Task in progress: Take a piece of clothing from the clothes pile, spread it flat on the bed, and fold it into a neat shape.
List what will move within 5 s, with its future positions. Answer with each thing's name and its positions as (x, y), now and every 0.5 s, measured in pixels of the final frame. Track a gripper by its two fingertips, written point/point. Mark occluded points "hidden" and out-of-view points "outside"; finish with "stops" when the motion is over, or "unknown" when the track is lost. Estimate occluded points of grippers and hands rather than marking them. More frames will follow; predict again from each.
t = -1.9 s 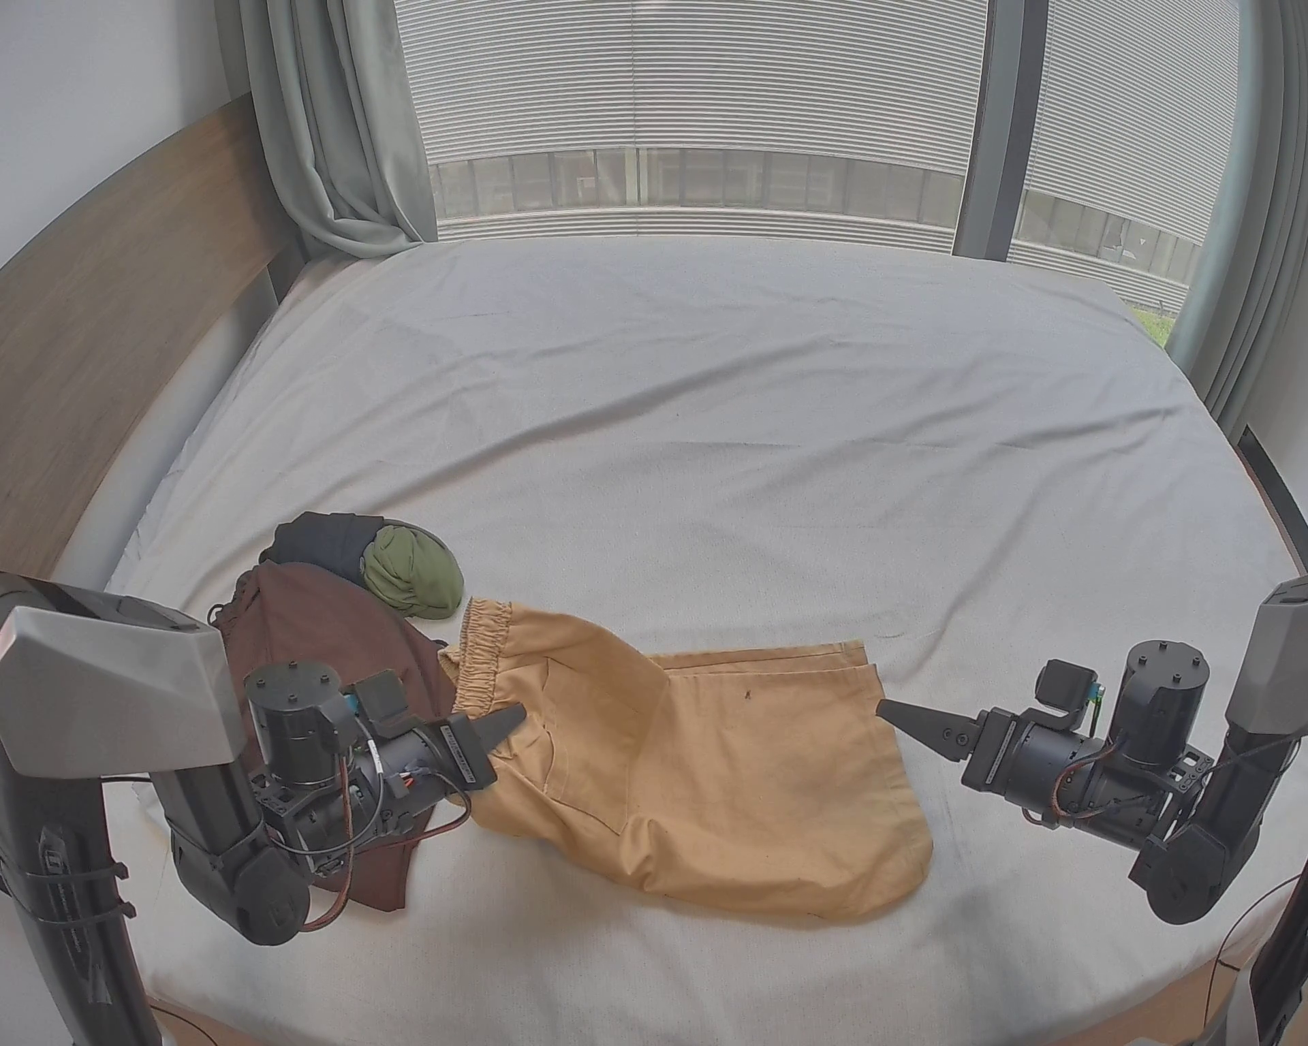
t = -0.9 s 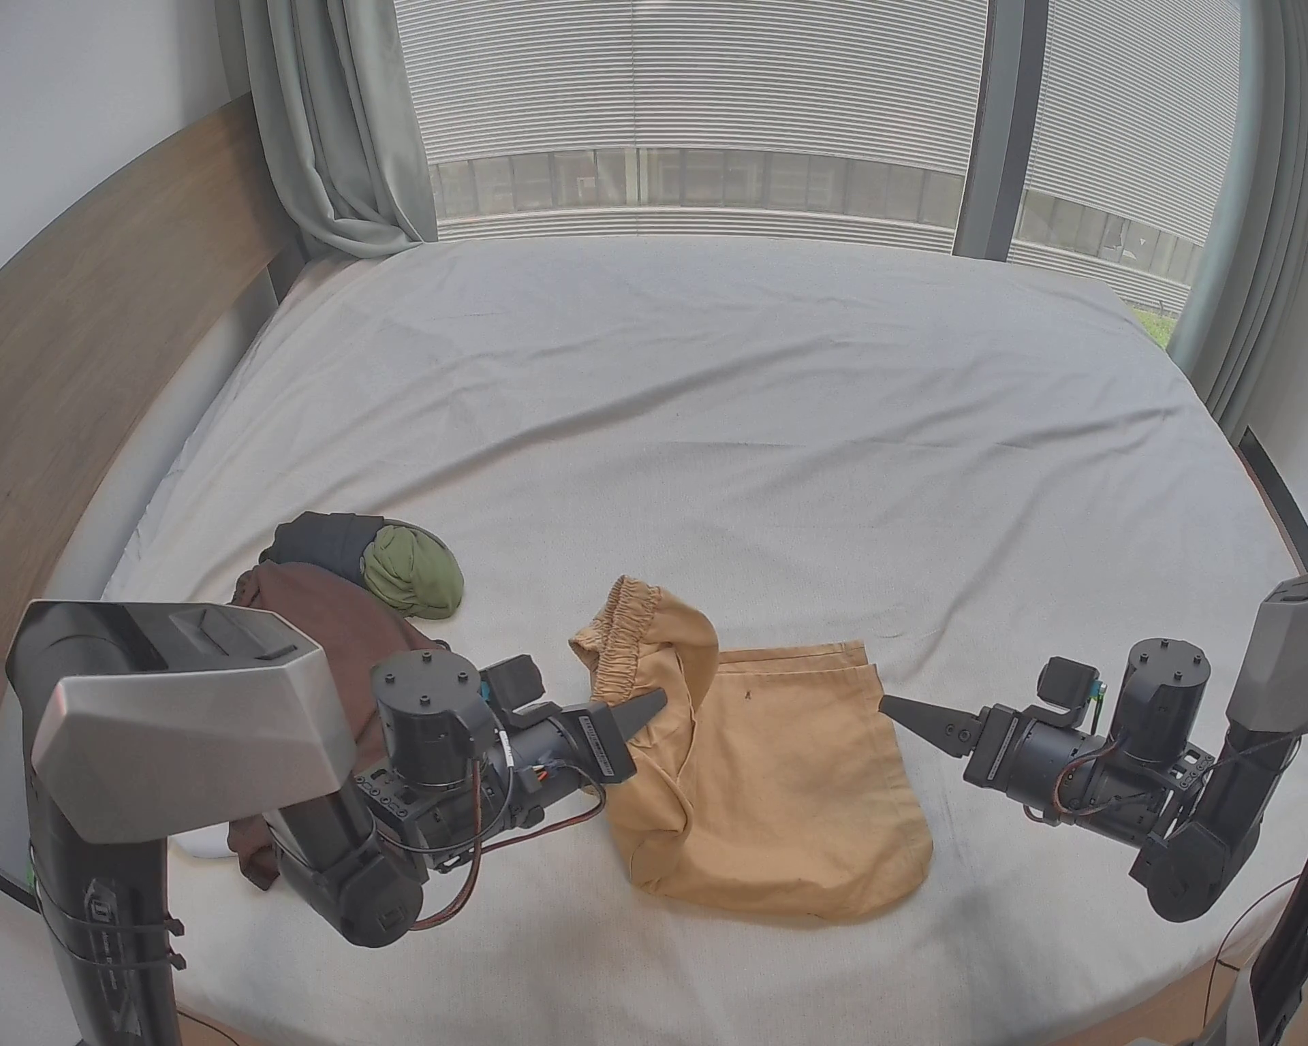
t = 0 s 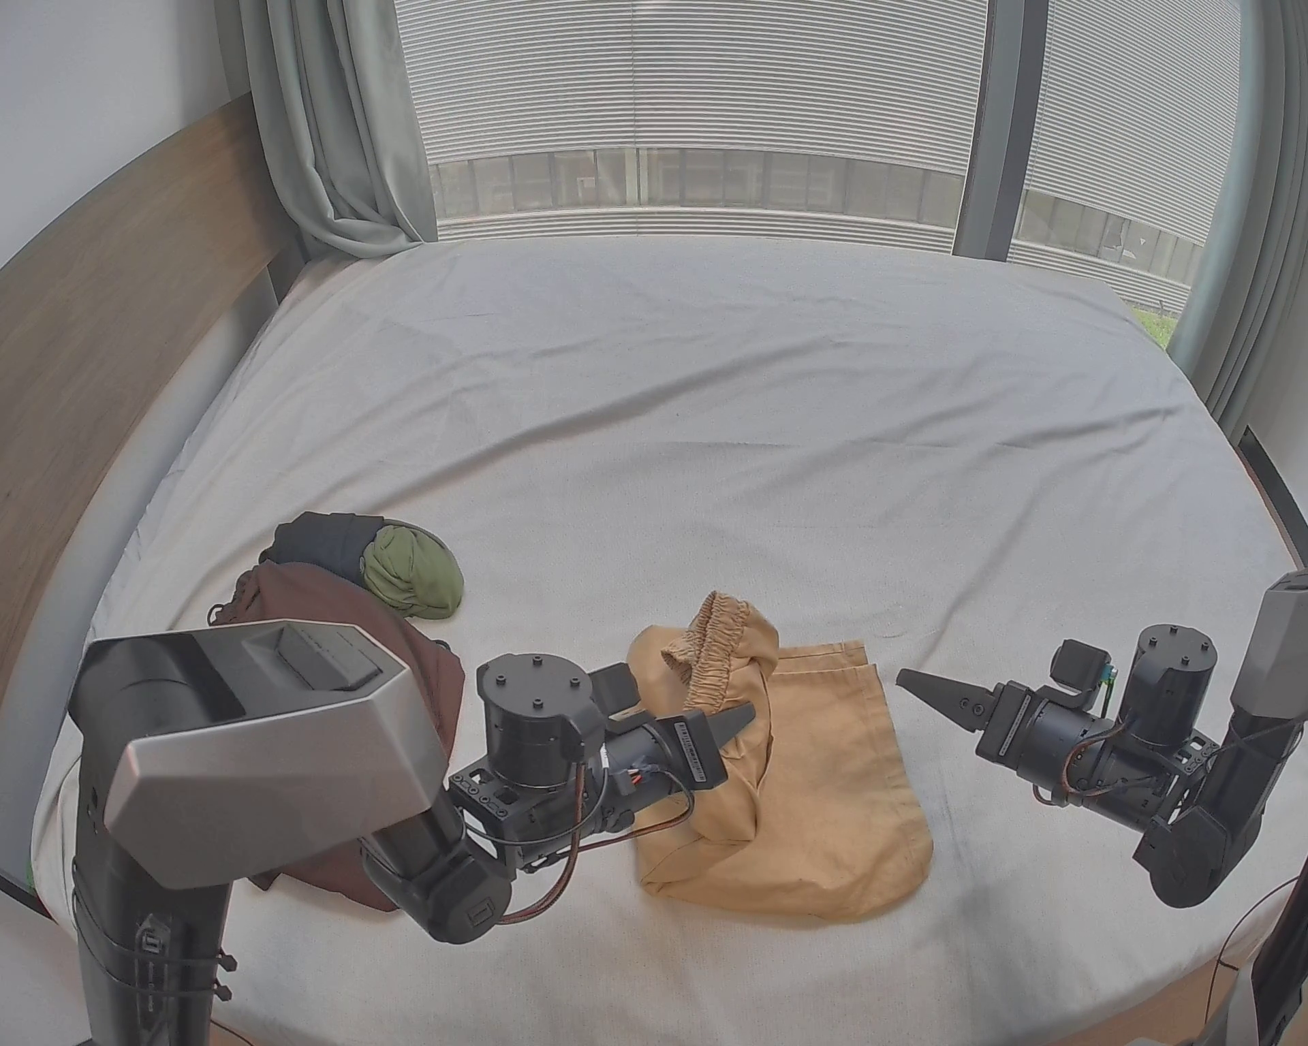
robot's left gripper: (736, 708)/(747, 706) (786, 724)/(797, 722) (787, 722)/(809, 719) (771, 736)/(858, 727) (674, 726)/(762, 715) (530, 714)/(608, 702) (447, 734)/(514, 726) (408, 742)/(484, 757) (392, 754)/(472, 776) (383, 769)/(468, 805) (383, 771)/(468, 807)
robot's right gripper: (905, 672)/(952, 696) (916, 660)/(962, 686) (917, 657)/(962, 684) (919, 658)/(964, 685) (914, 668)/(960, 694) (911, 671)/(958, 697) (907, 677)/(955, 702) (904, 700)/(953, 722) (914, 719)/(967, 736) (910, 773)/(967, 786) (876, 810)/(933, 828)

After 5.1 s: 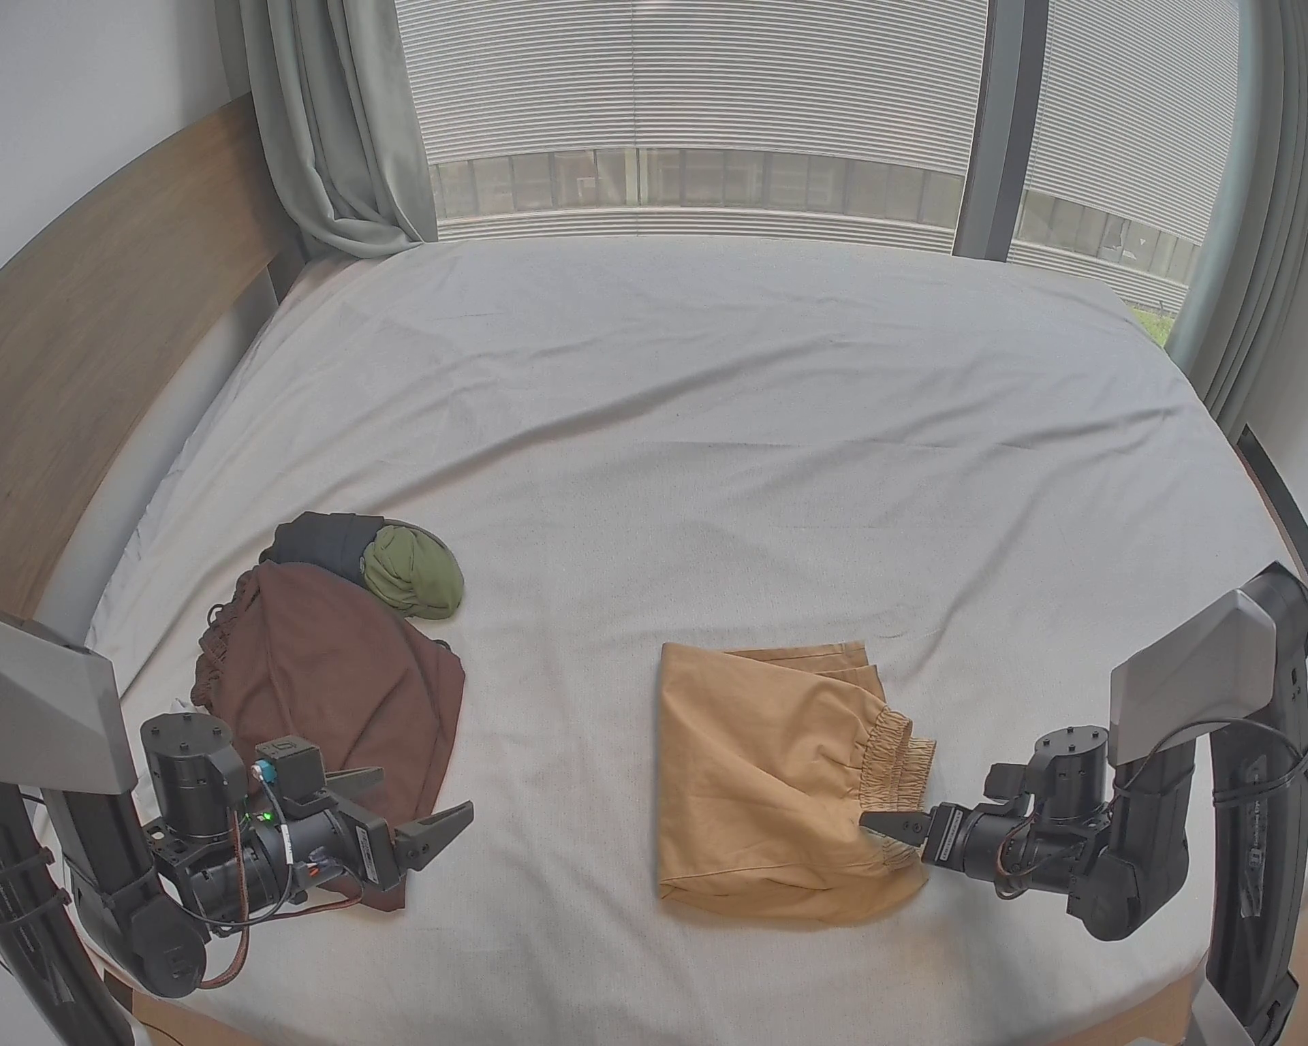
tan shorts: (789, 787) (786, 787) (783, 787) (766, 775) (760, 758) (755, 732) (742, 676) (728, 619) (716, 571) (698, 561) (694, 590)
robot's left gripper: (383, 770)/(468, 807) (382, 764)/(467, 801) (382, 758)/(467, 794) (375, 751)/(460, 784) (373, 750)/(457, 783) (372, 752)/(456, 785) (372, 750)/(456, 783) (372, 751)/(456, 783) (368, 746)/(452, 777) (362, 743)/(445, 773) (357, 743)/(440, 772)
robot's right gripper: (866, 815)/(923, 833) (834, 825)/(890, 844) (855, 832)/(867, 836) (834, 797)/(846, 801) (819, 742)/(830, 744) (816, 703)/(826, 704) (801, 638)/(811, 641) (782, 559)/(792, 564) (762, 516)/(773, 523) (735, 472)/(746, 480) (762, 579)/(775, 582)

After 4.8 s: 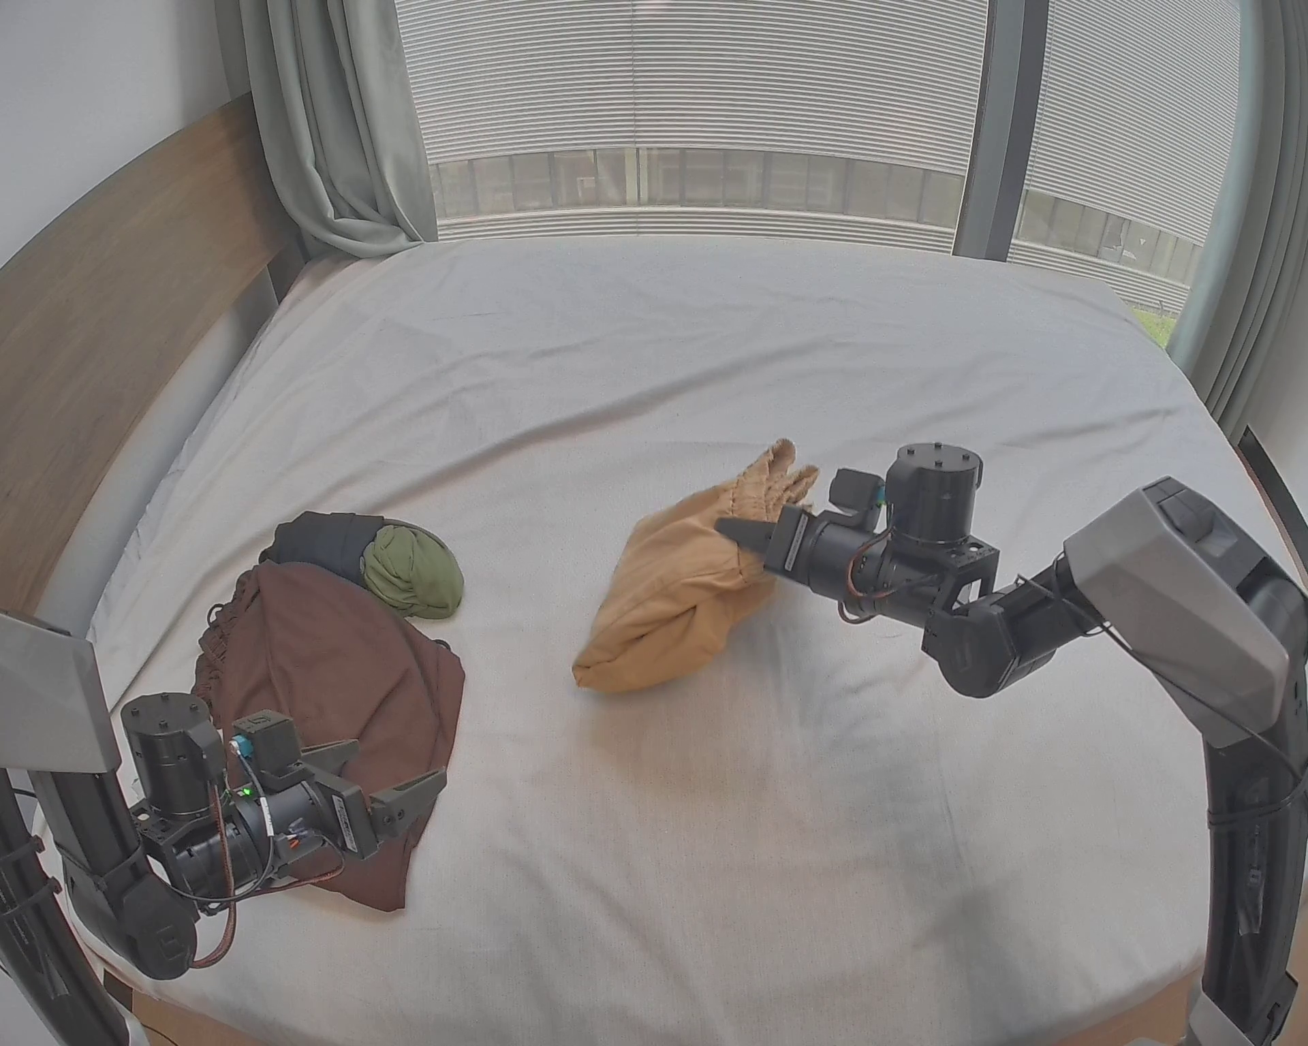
tan shorts: (685, 576) (709, 611) (723, 632) stops
robot's left gripper: (358, 743)/(441, 772) (357, 742)/(439, 772) (357, 736)/(439, 765) (357, 727)/(440, 756) (357, 726)/(440, 755) (357, 727)/(440, 755) (362, 723)/(444, 753) (440, 704)/(528, 758) (400, 686)/(490, 777) (219, 708)/(290, 808) (108, 820)/(180, 940)
robot's right gripper: (726, 518)/(738, 524) (792, 623)/(804, 626) (789, 623)/(848, 640) (811, 565)/(873, 581) (747, 592)/(813, 602) (751, 626)/(816, 633) (757, 621)/(824, 629) (867, 547)/(938, 552) (1114, 534)/(1163, 533) (1294, 628)/outside (1274, 821)/outside

